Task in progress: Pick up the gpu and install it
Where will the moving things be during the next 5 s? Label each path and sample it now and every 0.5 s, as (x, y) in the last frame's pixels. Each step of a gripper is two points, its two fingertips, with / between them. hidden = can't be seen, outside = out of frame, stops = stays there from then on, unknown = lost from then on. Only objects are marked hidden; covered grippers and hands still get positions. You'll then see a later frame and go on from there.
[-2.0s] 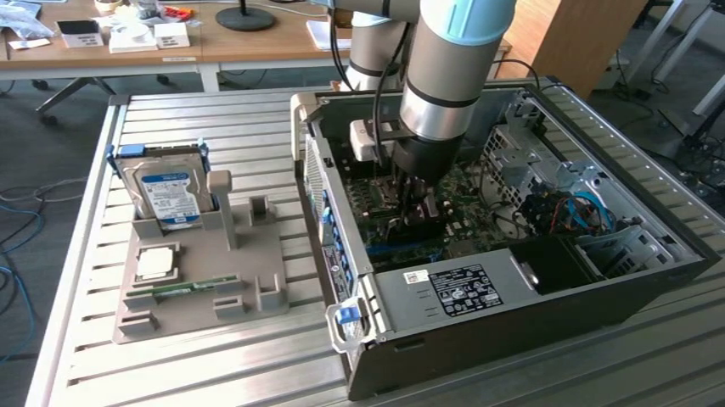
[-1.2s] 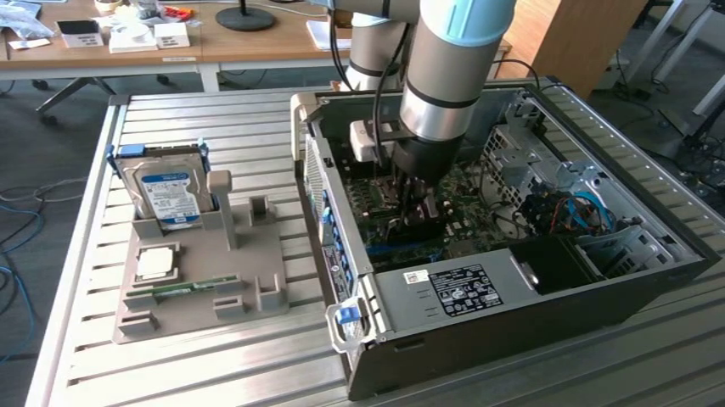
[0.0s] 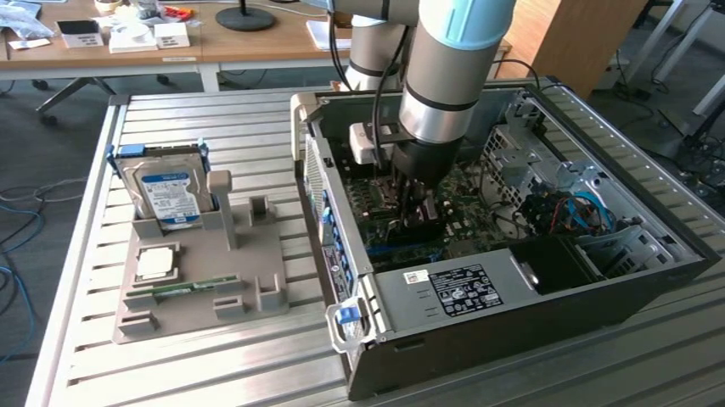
gripper: (403, 221)/(406, 231) (403, 221)/(406, 231) (403, 221)/(406, 231) (402, 220)/(406, 231) (401, 214)/(409, 237) (400, 211)/(410, 238) (402, 202)/(412, 229) (405, 191)/(415, 218) (408, 179)/(419, 206) (409, 172)/(420, 200) (409, 172)/(420, 200)

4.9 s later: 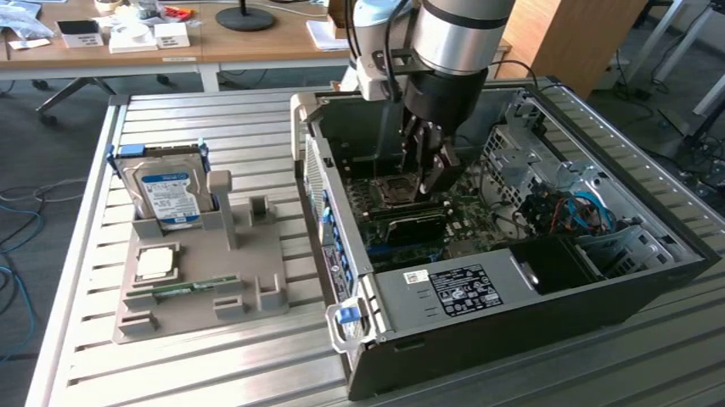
gripper: (409, 172)/(420, 200) (409, 172)/(420, 200) (410, 174)/(420, 199) (412, 181)/(417, 193) (414, 185)/(415, 189) (414, 187)/(414, 187) (414, 187)/(414, 187) (414, 187)/(414, 187) (413, 185)/(413, 186) (412, 186)/(412, 187) (410, 190)/(410, 191)

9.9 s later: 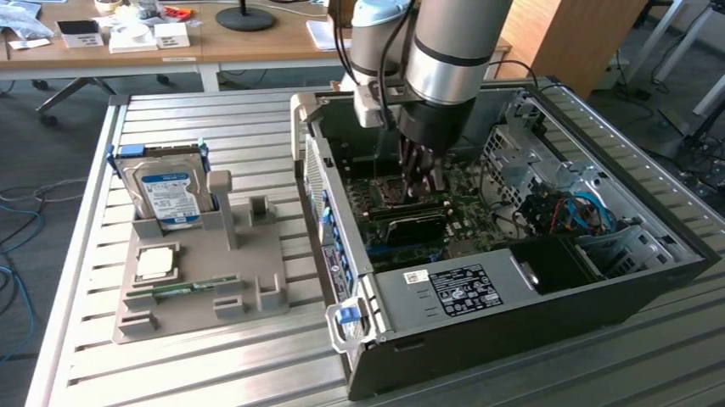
gripper: (410, 202)/(410, 202) (409, 205)/(409, 205) (410, 206)/(410, 206) (410, 208)/(410, 209) (409, 211)/(410, 211) (410, 212)/(410, 212) stops

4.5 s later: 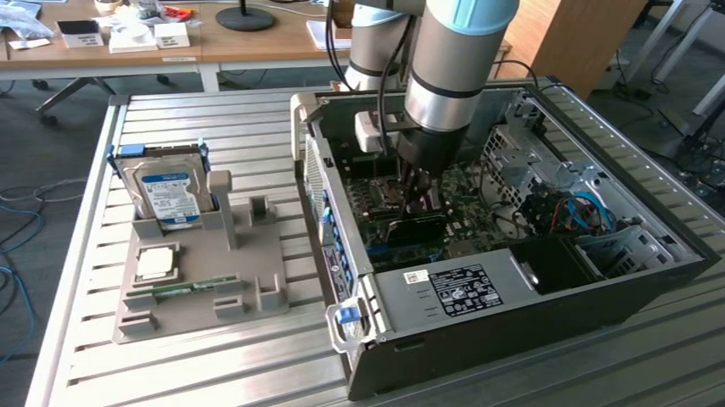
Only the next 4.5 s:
gripper: (408, 217)/(409, 217) (408, 217)/(408, 218) (408, 218)/(408, 218) (408, 218)/(408, 218) (409, 215)/(409, 215) (411, 209)/(411, 209) (413, 199)/(413, 200) (416, 189)/(416, 189) stops

